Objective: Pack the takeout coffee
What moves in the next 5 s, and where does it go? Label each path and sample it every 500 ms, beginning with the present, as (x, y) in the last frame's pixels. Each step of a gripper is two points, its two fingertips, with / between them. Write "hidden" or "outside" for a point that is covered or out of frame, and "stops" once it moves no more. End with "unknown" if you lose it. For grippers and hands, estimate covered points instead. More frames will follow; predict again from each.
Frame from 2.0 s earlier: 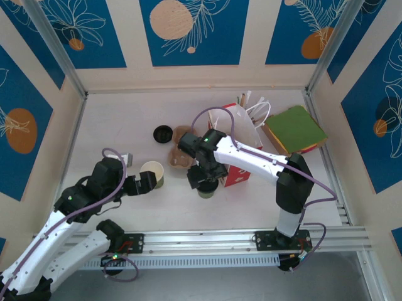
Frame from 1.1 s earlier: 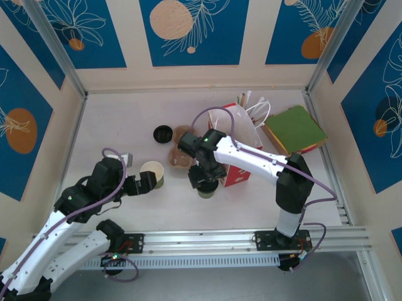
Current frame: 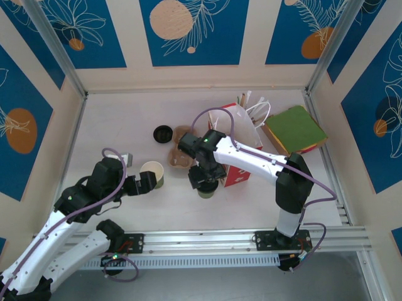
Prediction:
green cup with black lid: (206, 187) (206, 187) (204, 187) (204, 187) (207, 184) (212, 180) (220, 171) (230, 157) (242, 145) (246, 139) (242, 137)
robot's left gripper: (132, 181)/(154, 177) (132, 181)/(154, 177) (132, 181)/(154, 177) (132, 180)/(154, 177) (132, 176)/(154, 172) (137, 169)/(159, 166) (137, 166)/(159, 162) (139, 161)/(161, 157) (153, 155)/(175, 152) (161, 153)/(183, 152) (162, 151)/(184, 153)
robot's right gripper: (200, 185)/(216, 178) (201, 185)/(216, 179) (199, 185)/(214, 179) (199, 185)/(214, 179) (202, 182)/(218, 176) (212, 180)/(228, 174) (219, 173)/(236, 166) (232, 162)/(249, 156) (247, 149)/(265, 145) (250, 142)/(268, 140) (244, 136)/(262, 134)

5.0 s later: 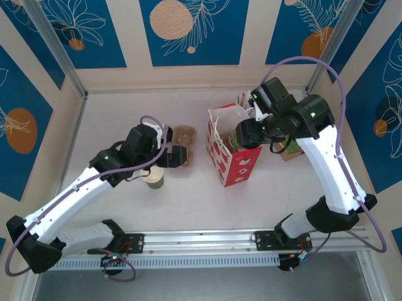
green cup with black lid: (242, 137) (240, 138) (237, 140) (236, 142) (236, 149) (236, 155) (235, 155) (234, 154) (234, 154) stops
robot's left gripper: (162, 151)/(184, 153) (154, 153)/(177, 157) (152, 156)/(175, 162) (150, 154)/(173, 160) (153, 152)/(176, 159) (155, 152)/(178, 158) (152, 150)/(176, 156) (150, 149)/(174, 154) stops
robot's right gripper: (243, 136)/(262, 134) (236, 136)/(254, 134) (234, 137)/(251, 134) (230, 139)/(246, 137) (229, 149)/(246, 147) (232, 158)/(249, 155) (229, 155)/(246, 153) (229, 152)/(245, 150) (227, 153)/(243, 151) (227, 155)/(243, 153) (227, 157)/(243, 154)

